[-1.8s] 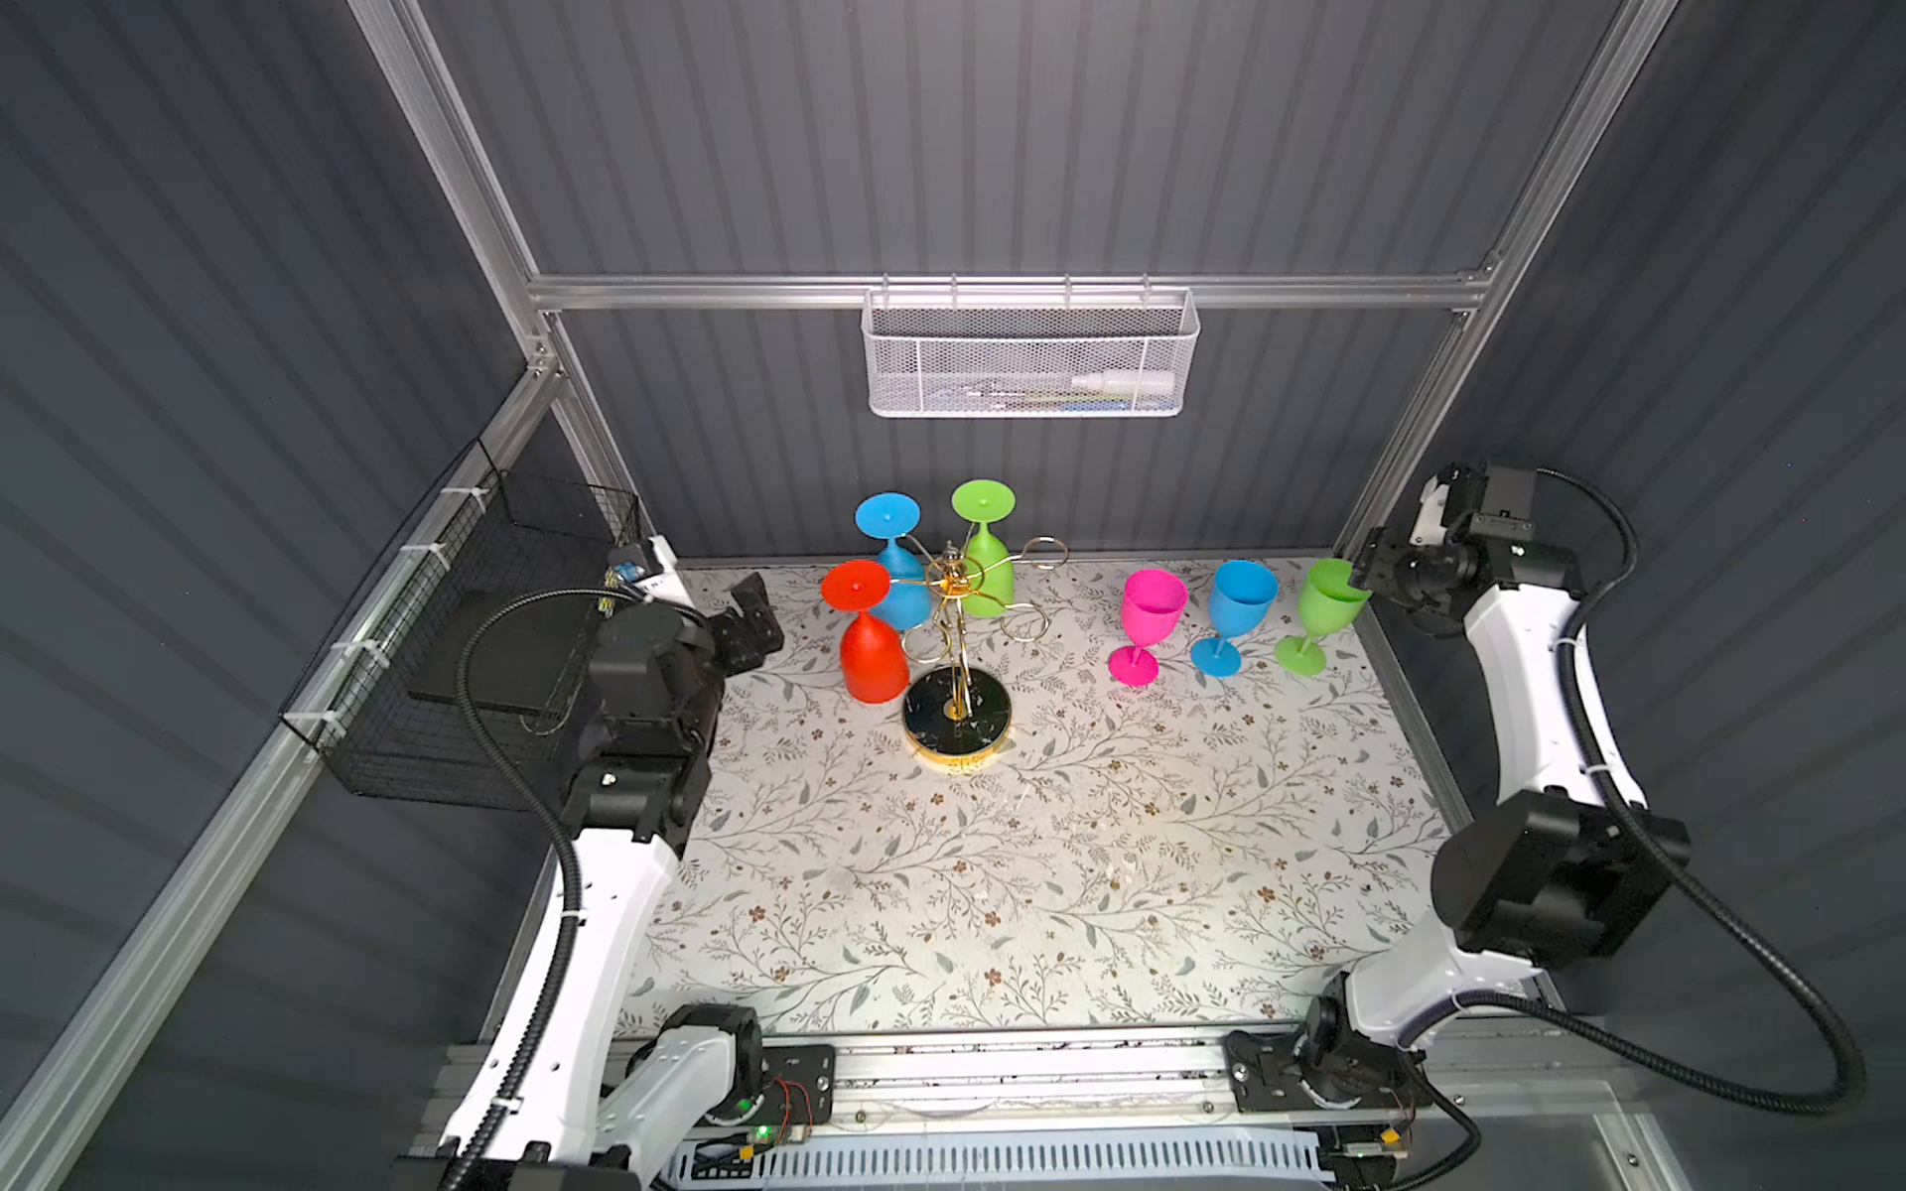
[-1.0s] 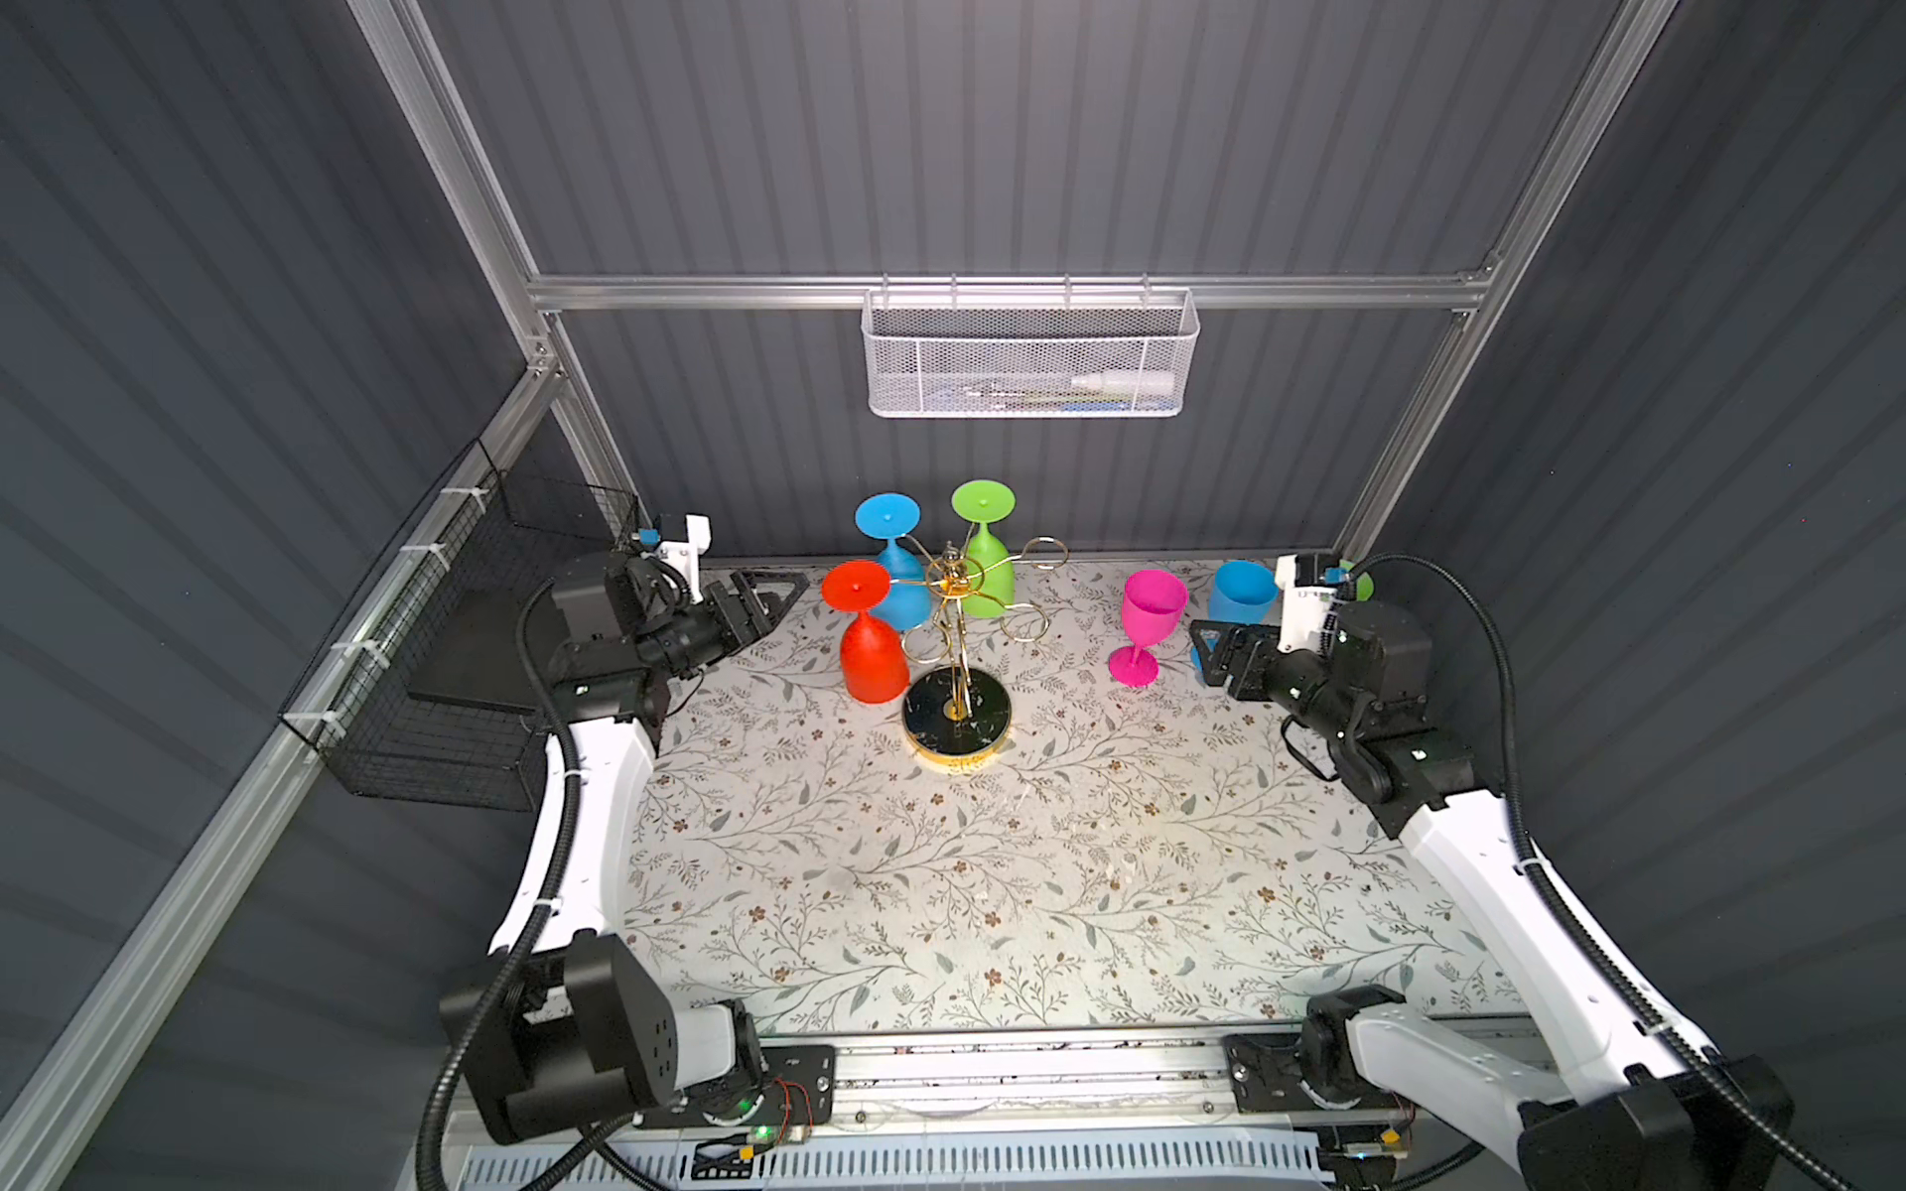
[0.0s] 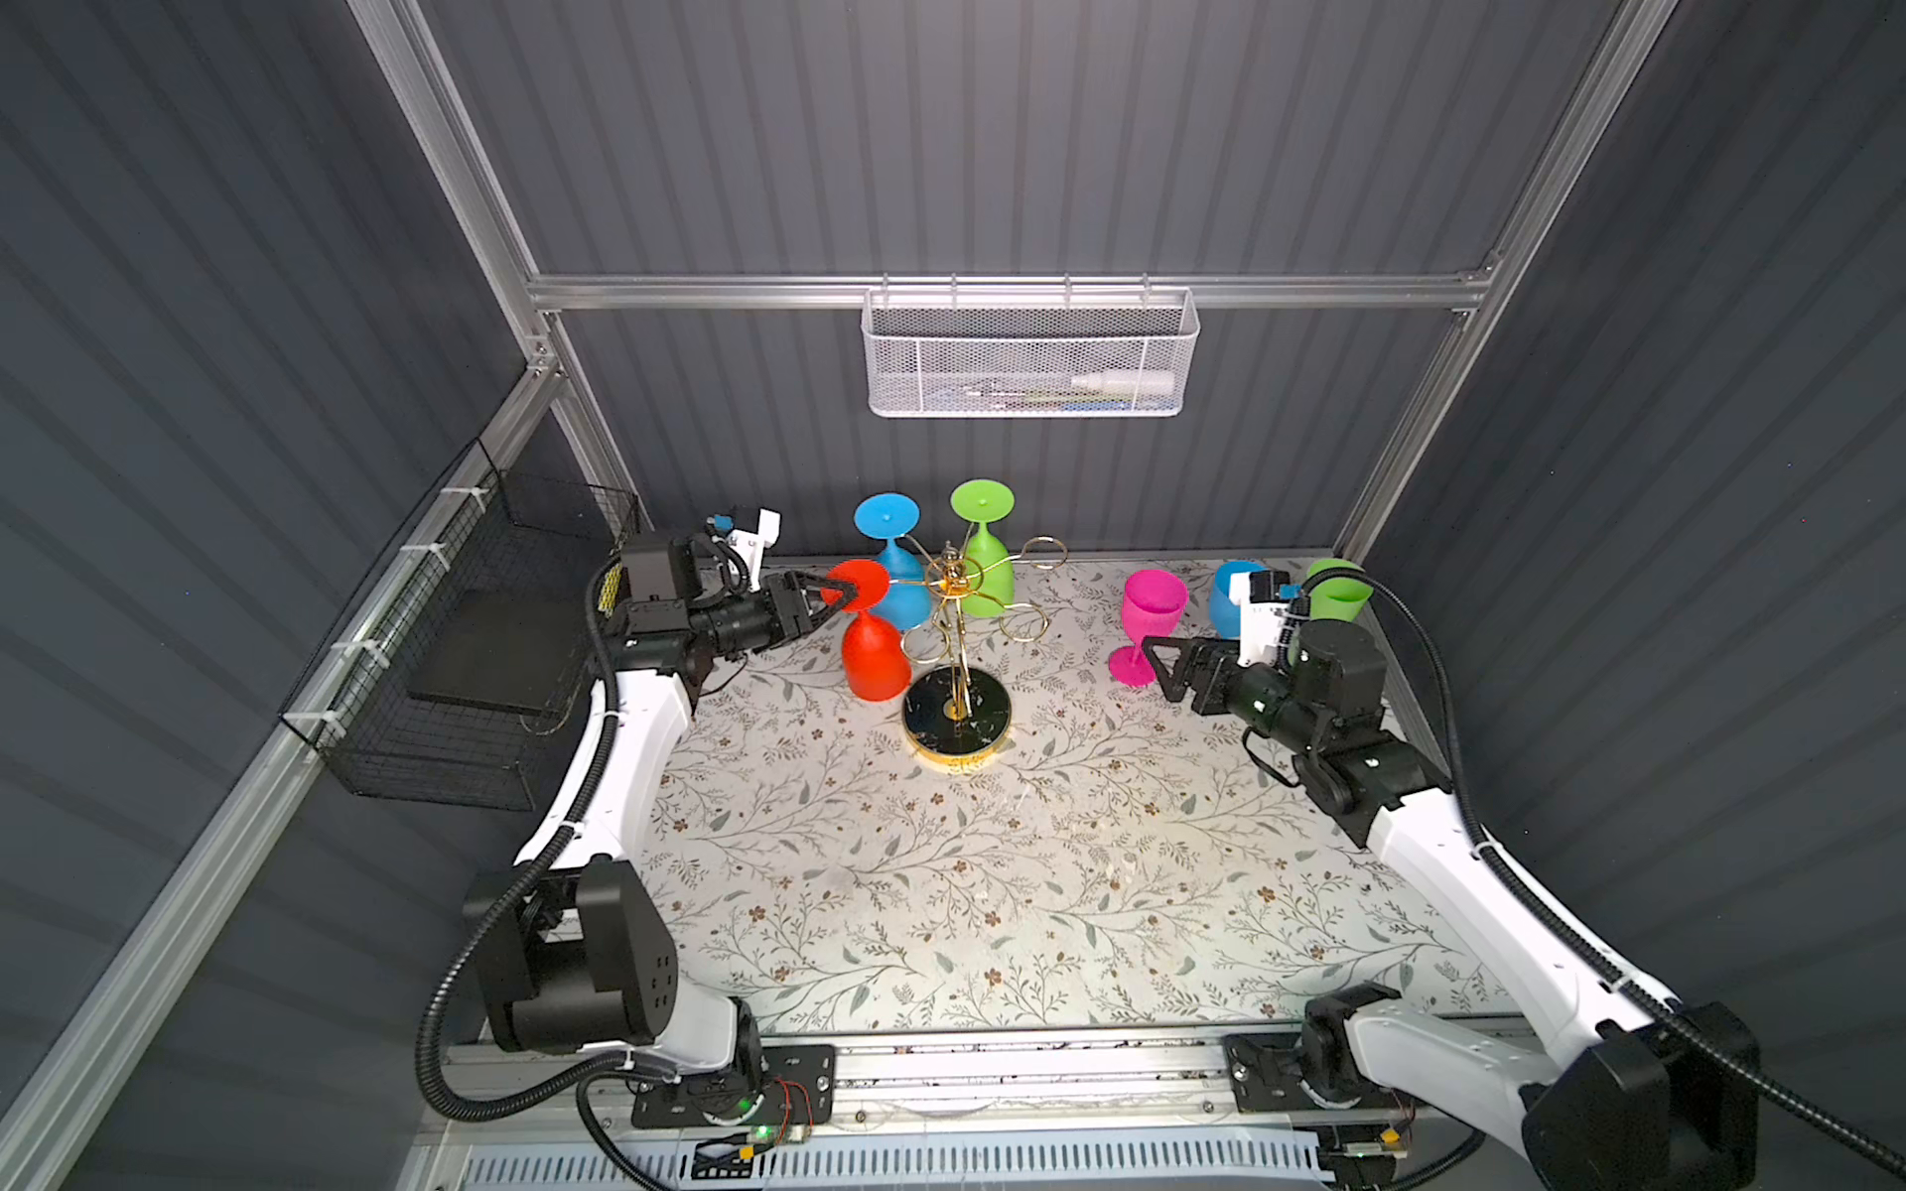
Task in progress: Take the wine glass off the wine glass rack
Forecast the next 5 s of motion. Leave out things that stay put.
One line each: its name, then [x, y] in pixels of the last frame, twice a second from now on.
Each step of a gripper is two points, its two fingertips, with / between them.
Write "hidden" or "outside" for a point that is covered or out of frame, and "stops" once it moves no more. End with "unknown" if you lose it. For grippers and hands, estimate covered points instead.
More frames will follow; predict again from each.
red wine glass: [870, 634] [856, 618] [845, 600] [843, 584] [858, 585] [871, 583] [871, 573] [863, 560] [785, 526] [786, 504] [861, 514]
robot's left gripper: [839, 599]/[854, 591] [837, 586]/[846, 581] [838, 575]/[841, 573] [842, 561]/[843, 561] [852, 561]/[853, 560] [869, 562]/[870, 561] [871, 557]/[872, 556] [862, 537]/[863, 536] [768, 509]/[768, 508] [761, 481]/[762, 480] [840, 507]/[840, 507]
robot's right gripper: [1144, 640]/[1190, 638] [1143, 639]/[1189, 637] [1143, 639]/[1189, 637] [1139, 641]/[1185, 639] [1138, 642]/[1184, 640] [1139, 639]/[1185, 636] [1140, 638]/[1186, 635] [1142, 639]/[1188, 636] [1144, 640]/[1191, 635] [1145, 631]/[1193, 622] [1091, 625]/[1139, 580]

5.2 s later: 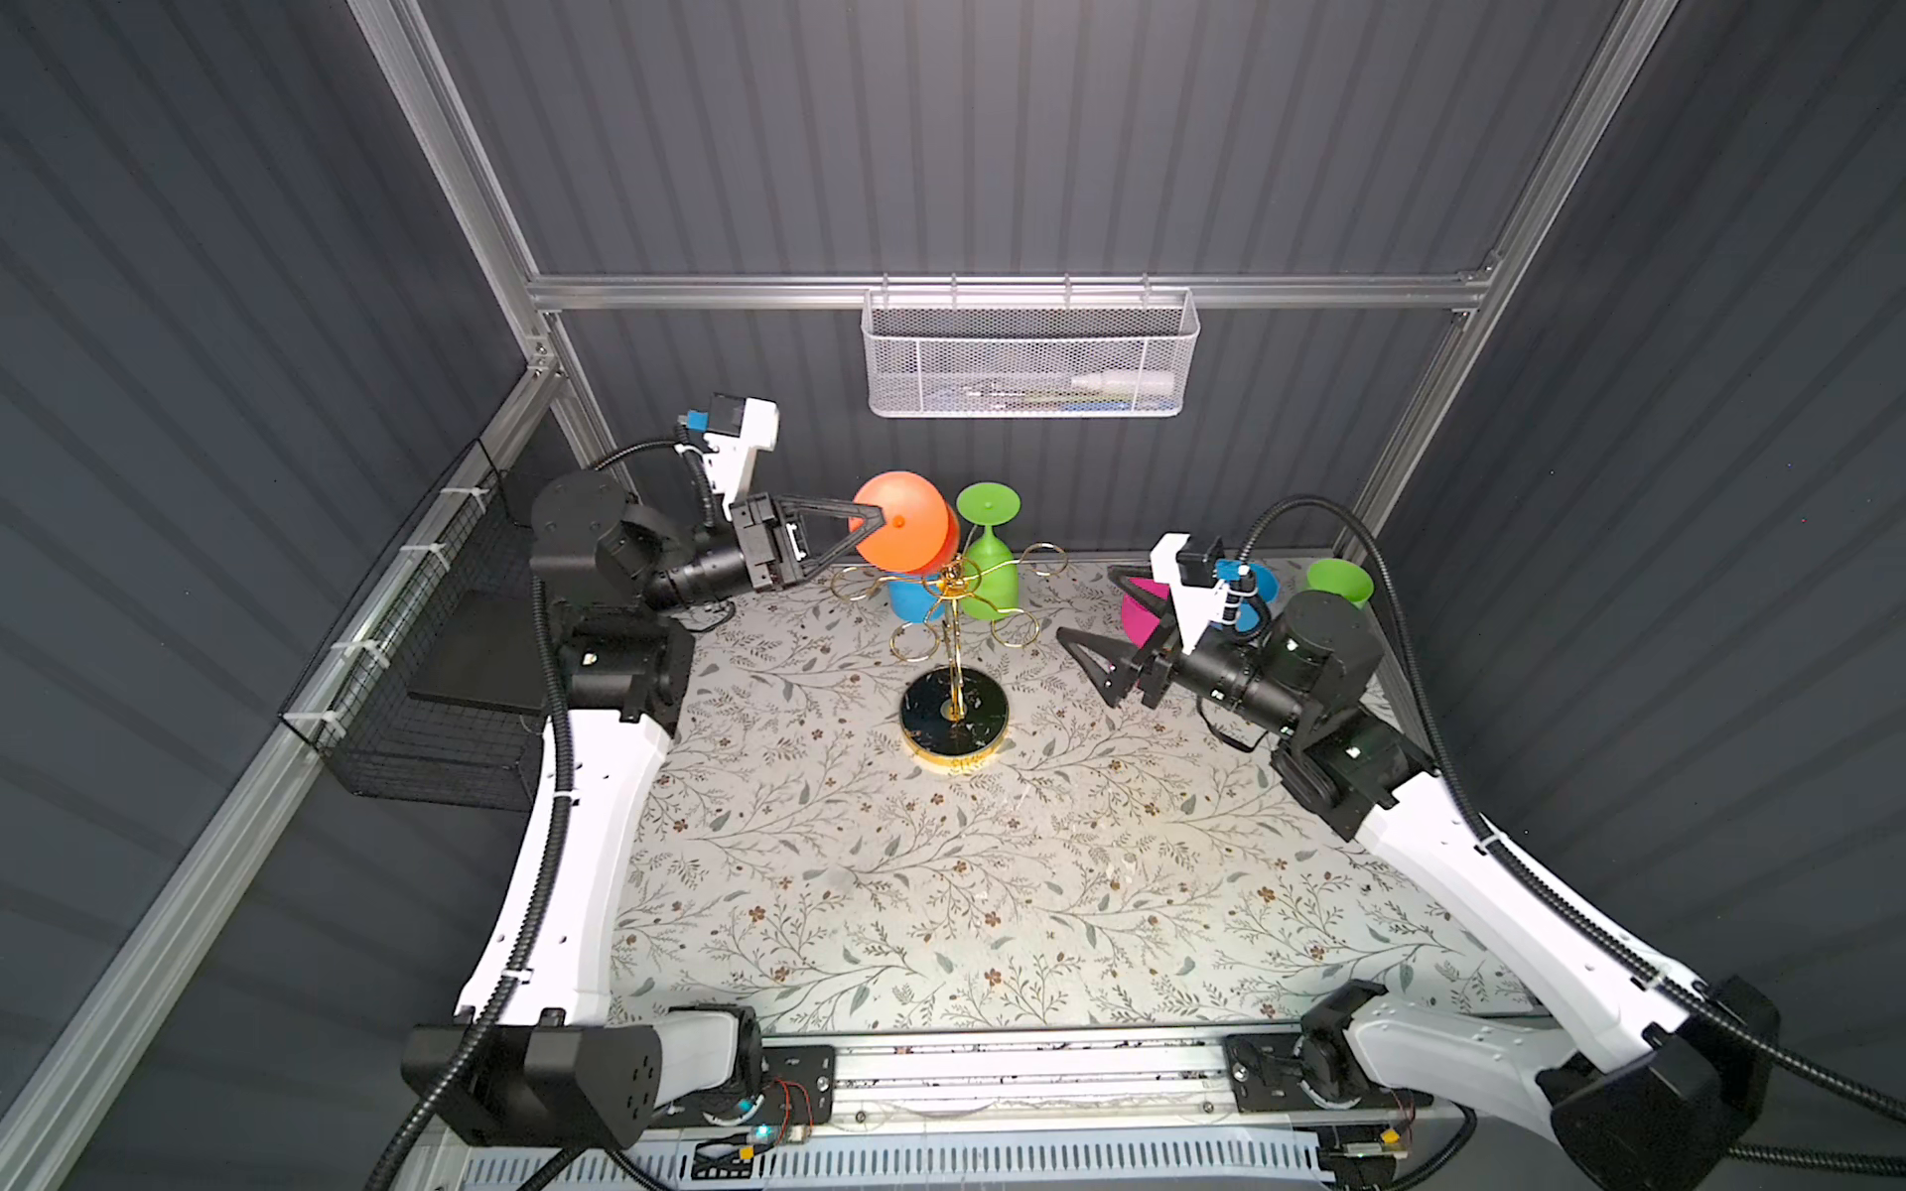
red wine glass: [911, 530] [998, 570] [1026, 574] [1028, 566] [1039, 559] [1073, 557] [1122, 598] [1112, 629] [1100, 635] stops
robot's left gripper: [880, 516]/[880, 516] [979, 554]/[979, 554] [995, 551]/[995, 550] [999, 544]/[998, 543] [1001, 537]/[1001, 537] [1006, 539]/[1002, 533] [971, 511]/[998, 545] [1010, 528]/[1028, 576] [1029, 530]/[1041, 570] [1056, 543]/[1063, 576] [1059, 547]/[1064, 570]
robot's right gripper: [1058, 632]/[1107, 571] [1019, 633]/[1071, 556] [1000, 601]/[1055, 528] [993, 596]/[1041, 526] [993, 594]/[1035, 532] [1030, 597]/[1076, 544] [1084, 639]/[1130, 599] [1076, 663]/[1118, 634] [1064, 667]/[1102, 638] stops

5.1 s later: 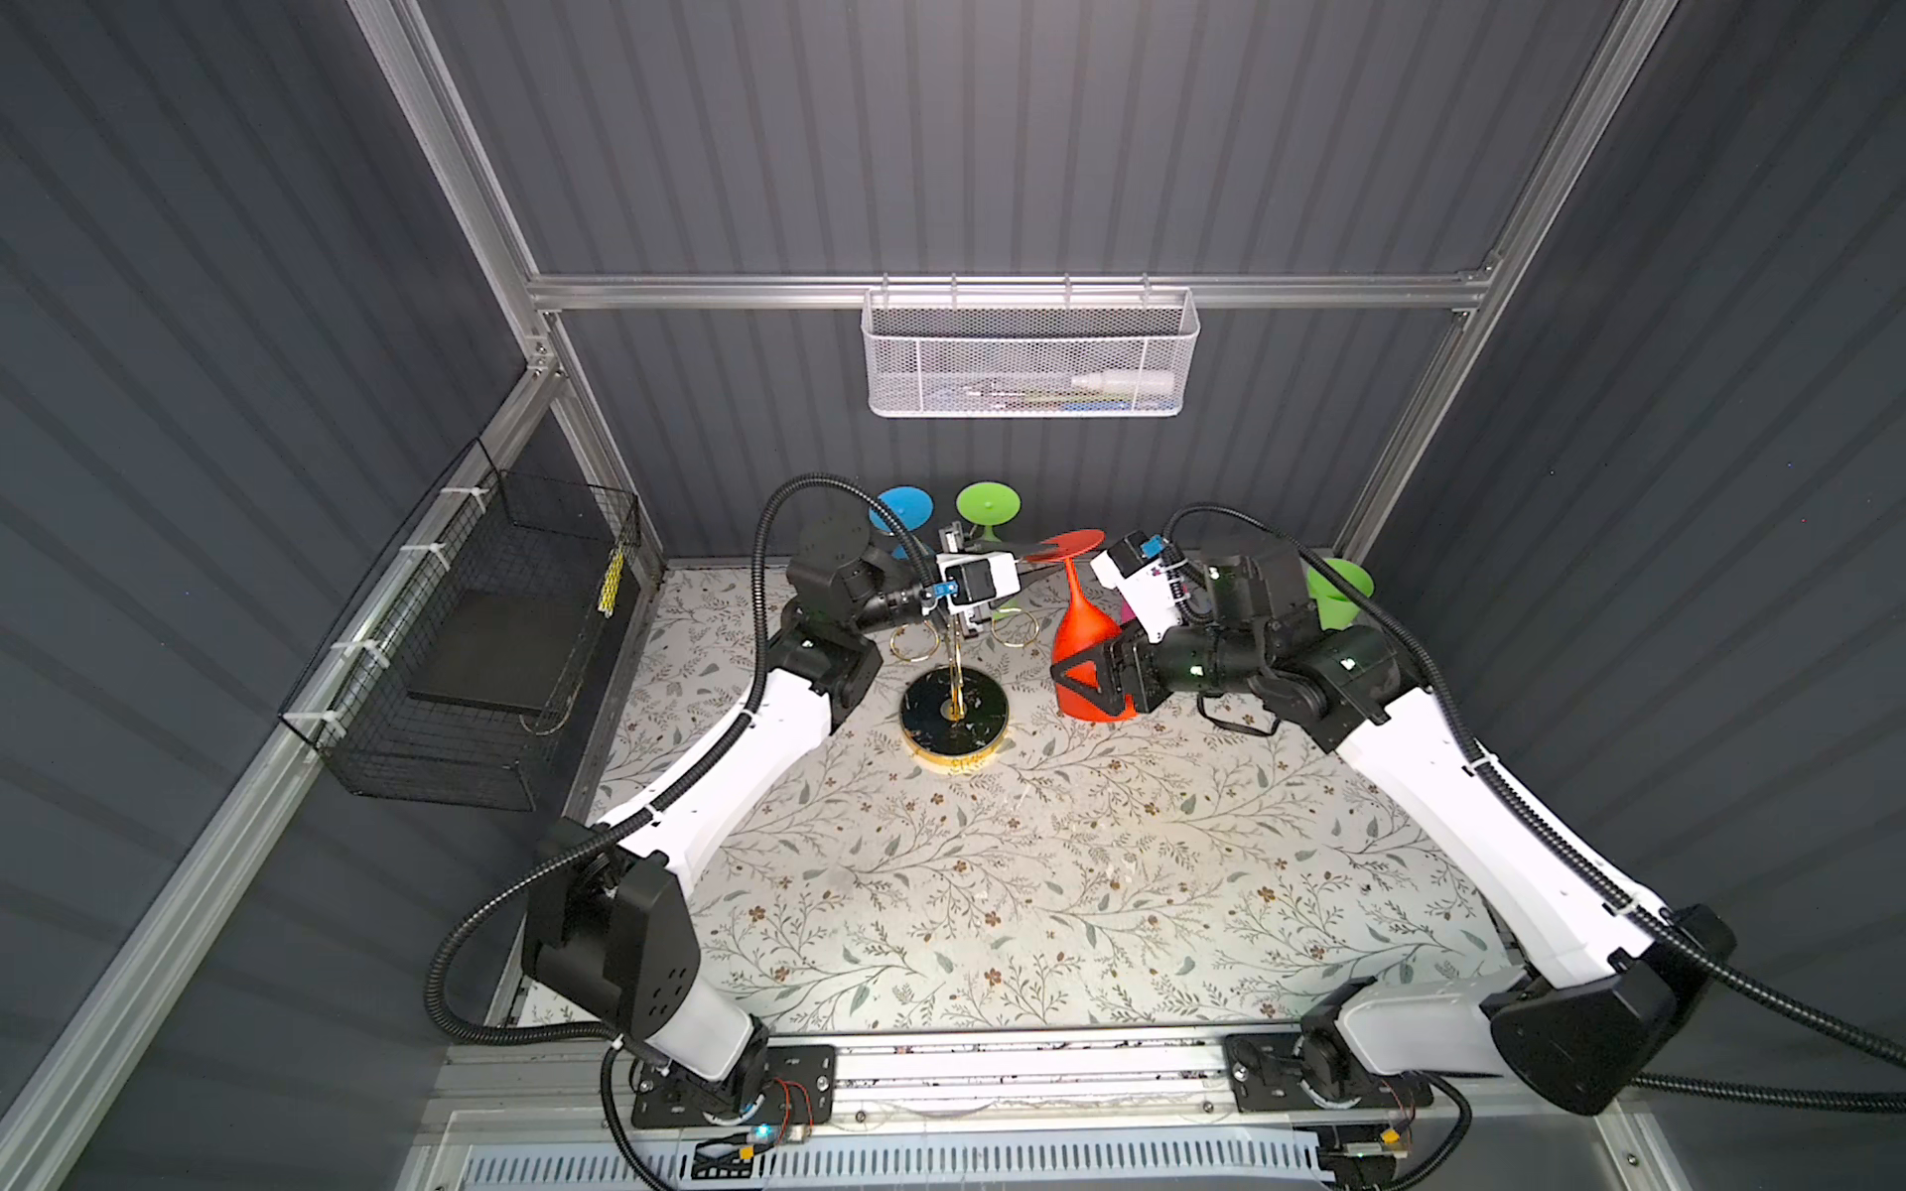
red wine glass: [1087, 637] [1087, 637] [1082, 601] [1067, 575] [1062, 574] [1075, 568] [1171, 572] [1202, 647] [1130, 675] [1105, 682] [1099, 691]
robot's left gripper: [1059, 549]/[1063, 566] [1054, 551]/[1055, 553] [1011, 535]/[1013, 537] [968, 534]/[970, 536] [970, 538]/[972, 539] [958, 535]/[974, 544] [862, 520]/[944, 541] [749, 543]/[837, 540] [711, 573]/[795, 559] [705, 571]/[788, 553] [696, 567]/[774, 541]
robot's right gripper: [1052, 669]/[1087, 644] [1051, 666]/[1091, 641] [1129, 621]/[1165, 602] [1159, 617]/[1186, 609] [1114, 586]/[1128, 584] [1109, 579]/[1109, 579] [1258, 562]/[1259, 562] [1246, 671]/[1247, 671] [1154, 671]/[1155, 671] [1134, 662]/[1135, 662] [1125, 665]/[1134, 662]

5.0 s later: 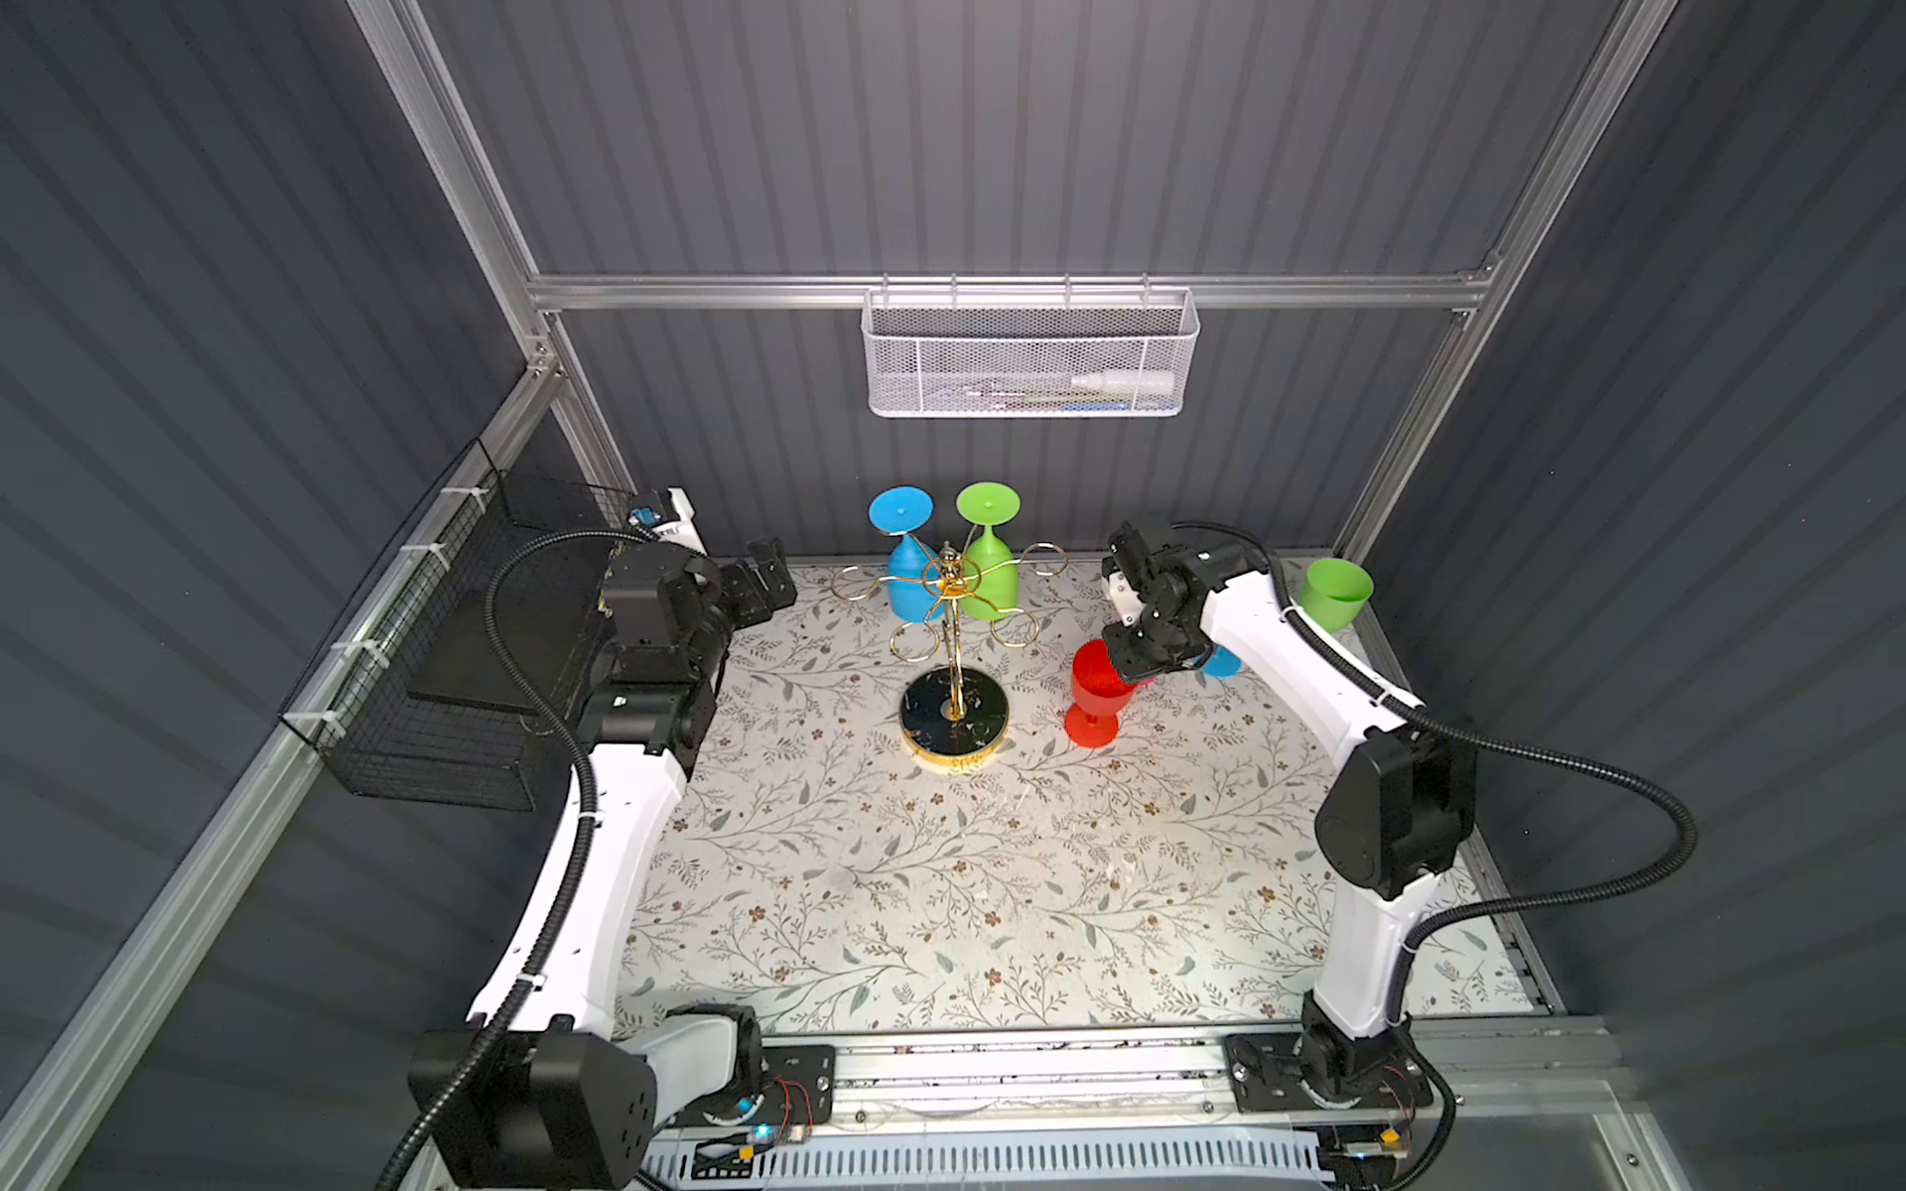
blue wine glass: [908, 560] [908, 560] [908, 560] [908, 560] [906, 557] [901, 553] [890, 538] stops
robot's left gripper: [697, 567]/[775, 542] [717, 550]/[782, 521] [810, 532]/[842, 511] [840, 513]/[865, 495] [875, 521]/[898, 508] [881, 514]/[891, 510] stops
robot's right gripper: [1126, 665]/[1134, 663] [1114, 643]/[1153, 634] [1149, 620]/[1204, 615] [1138, 614]/[1191, 609] stops

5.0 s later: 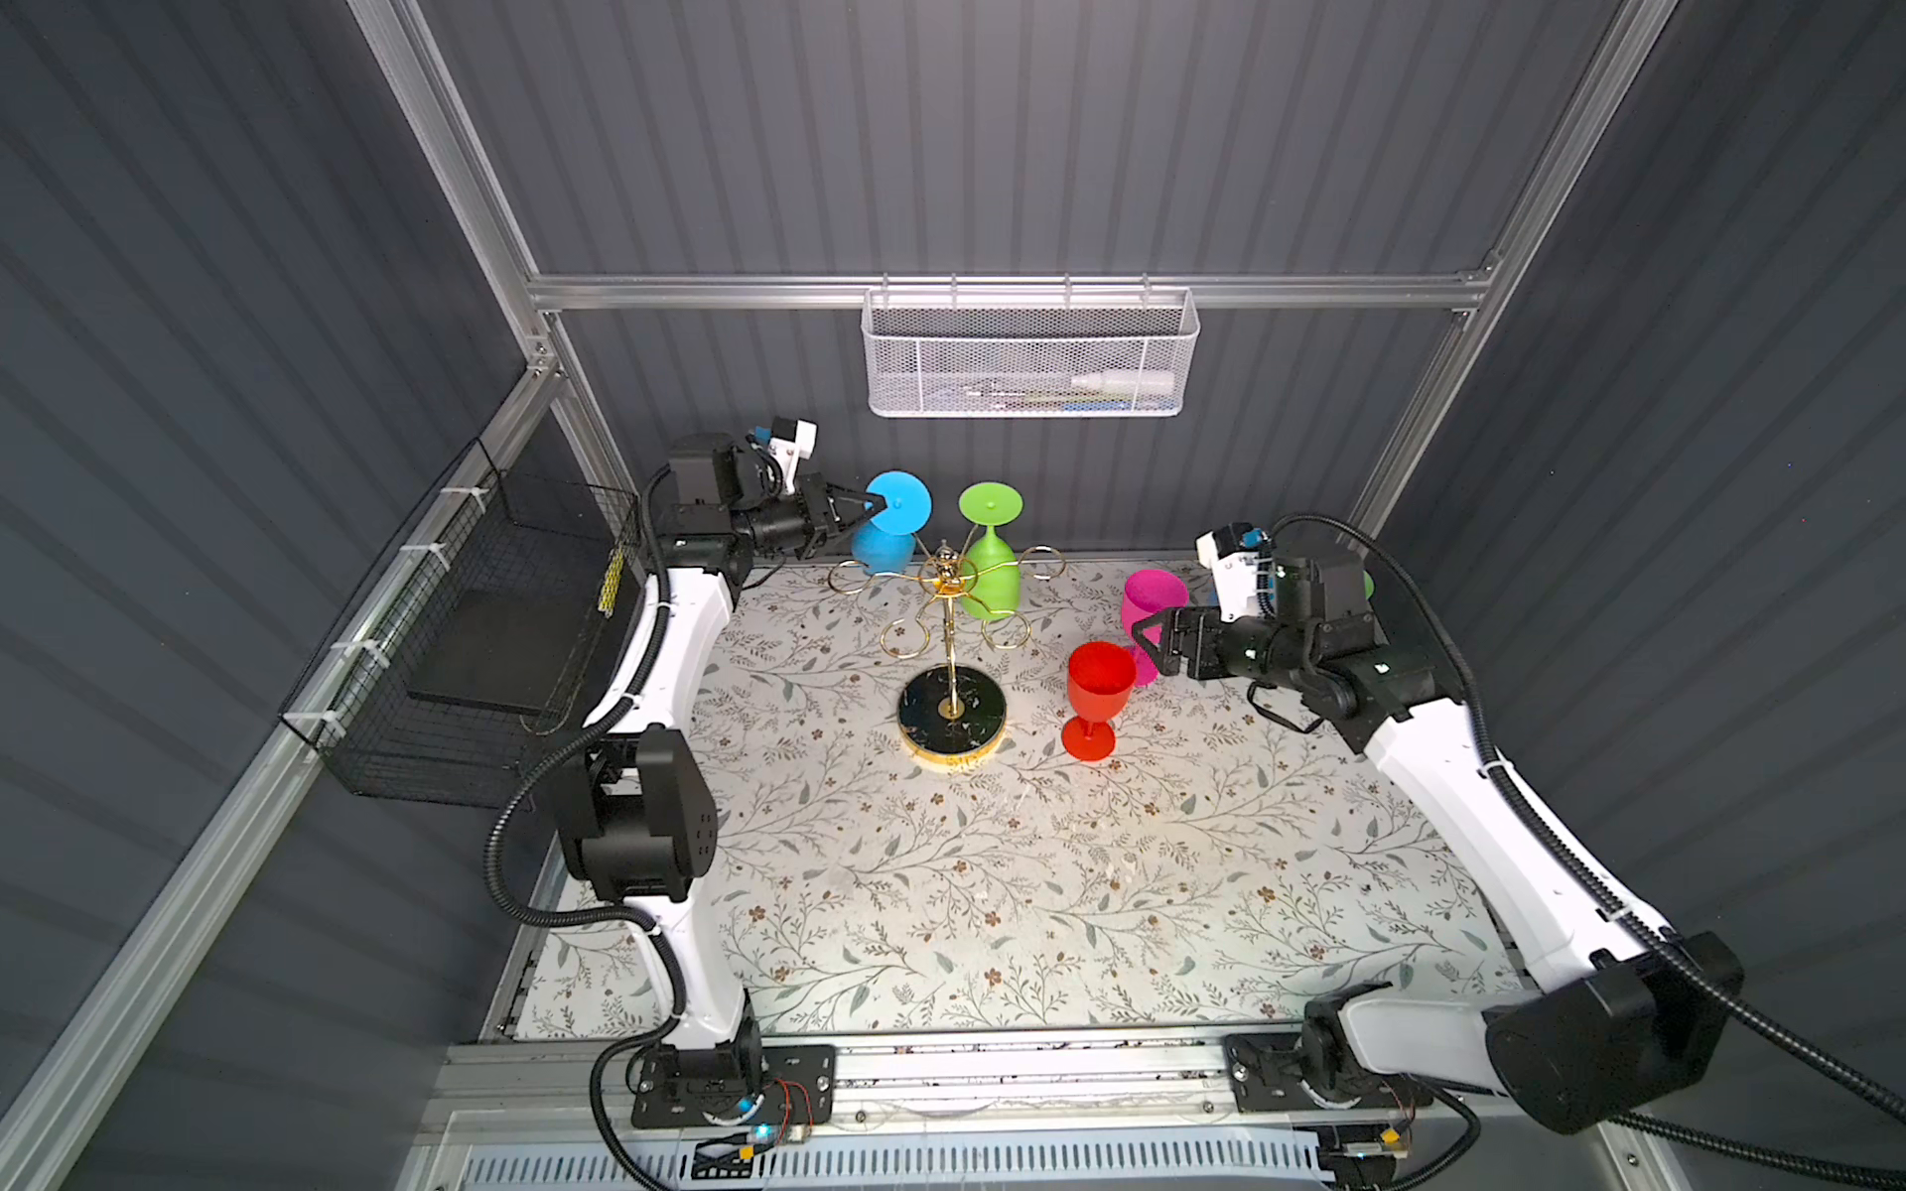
blue wine glass: [887, 527] [897, 532] [910, 535] [914, 537] [914, 526] [909, 519] [916, 525] [922, 527] [916, 525] [930, 529] [939, 514]
robot's left gripper: [880, 502]/[881, 501] [891, 509]/[891, 508] [911, 514]/[911, 513] [913, 512]/[914, 511] [914, 505]/[915, 504] [911, 498]/[912, 497] [916, 508]/[917, 507] [924, 505]/[925, 504] [920, 509]/[921, 508] [937, 514]/[938, 513] [939, 494]/[941, 493]

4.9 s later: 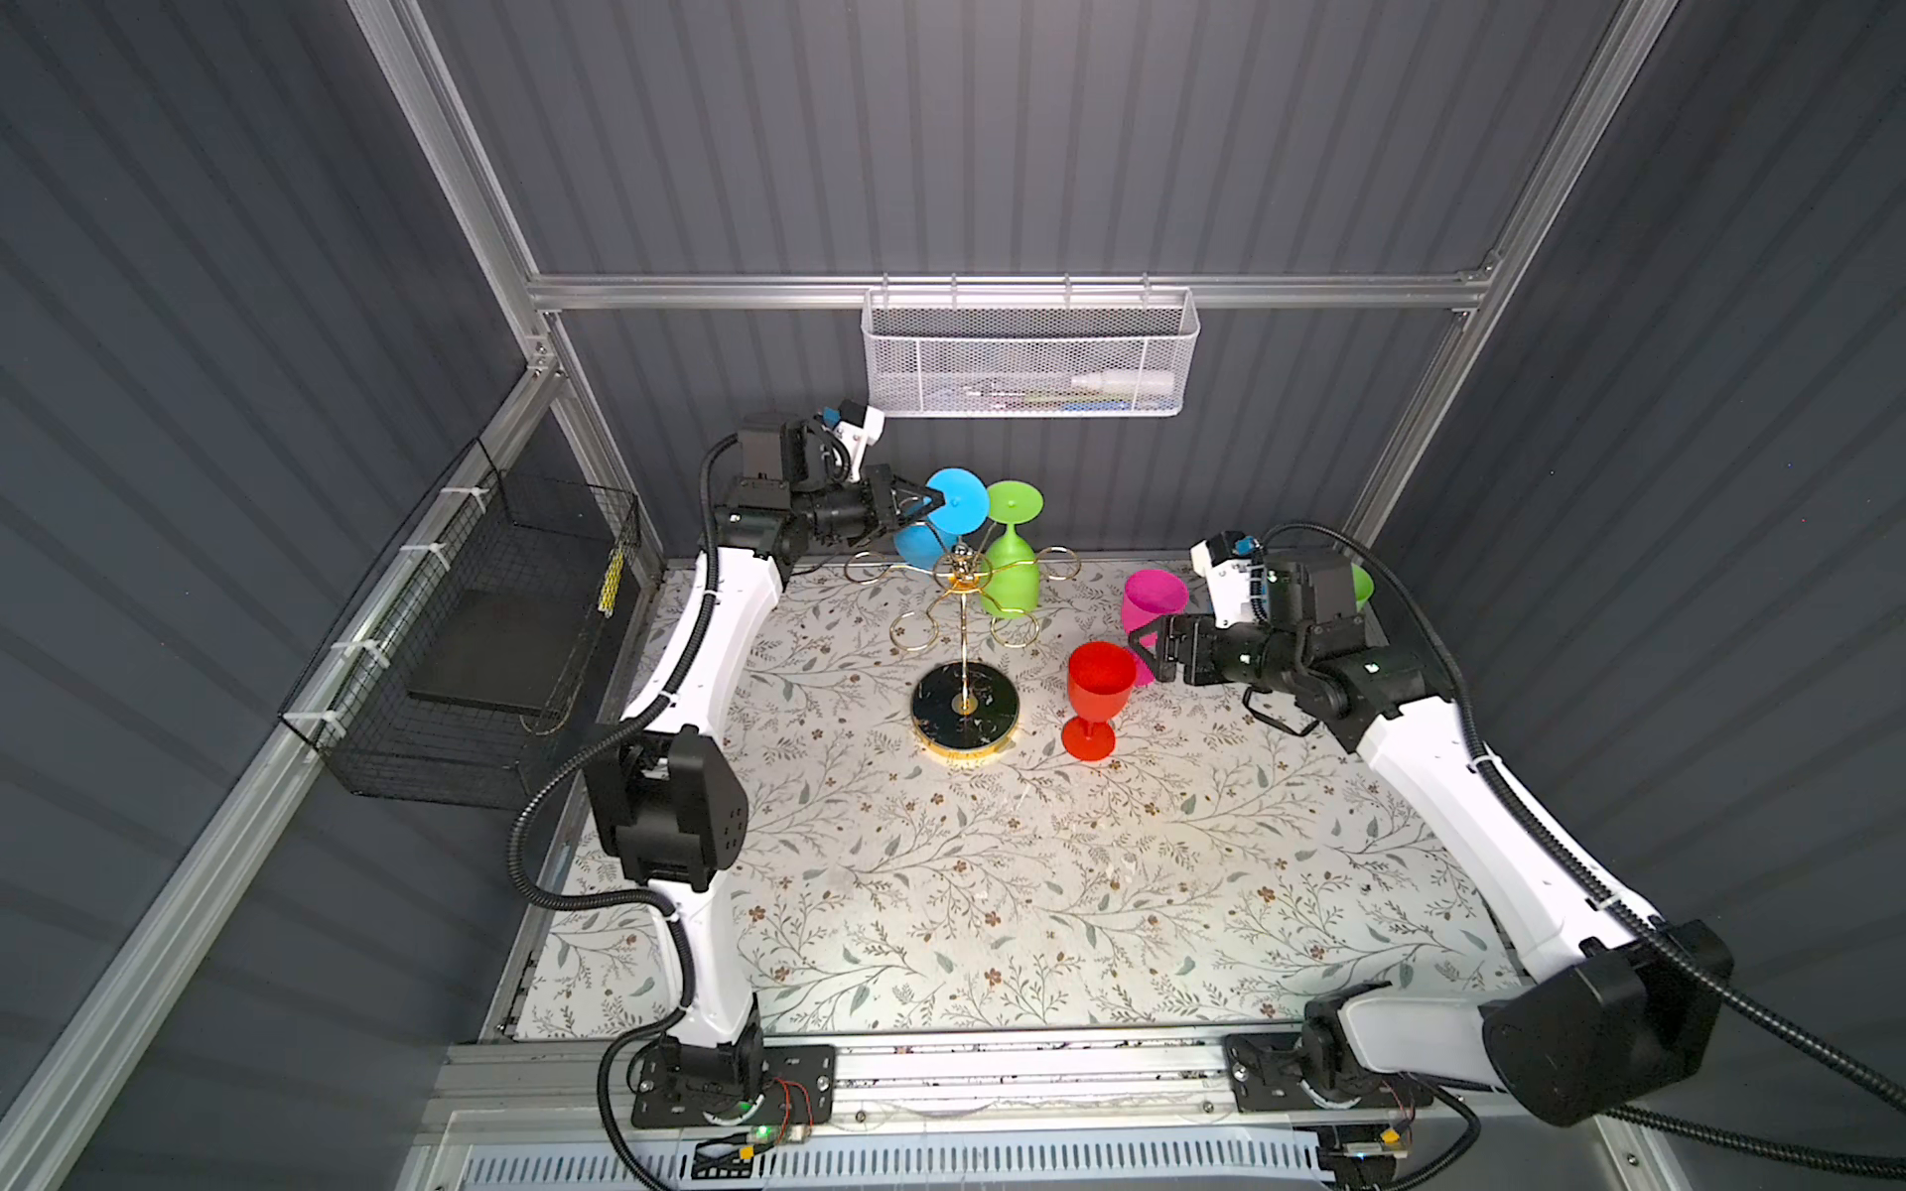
blue wine glass: [938, 521] [942, 488] [927, 466] [904, 440] [881, 394] [899, 404] [930, 421] [968, 441] [971, 447] [971, 449] [977, 474]
robot's left gripper: [939, 498]/[940, 497] [940, 468]/[941, 467] [932, 449]/[933, 448] [880, 424]/[880, 423] [832, 381]/[831, 380] [826, 402]/[824, 401] [877, 420]/[876, 419] [904, 433]/[903, 432] [915, 439]/[914, 438] stops
robot's right gripper: [1130, 635]/[1185, 631] [1131, 634]/[1186, 630] [1134, 632]/[1190, 627] [1143, 617]/[1201, 606] [1141, 564]/[1199, 536] [1068, 551]/[1122, 483] [999, 530]/[1048, 445] [972, 504]/[1025, 421] [952, 477]/[1011, 399] [953, 479]/[998, 417] [966, 493]/[1012, 431]

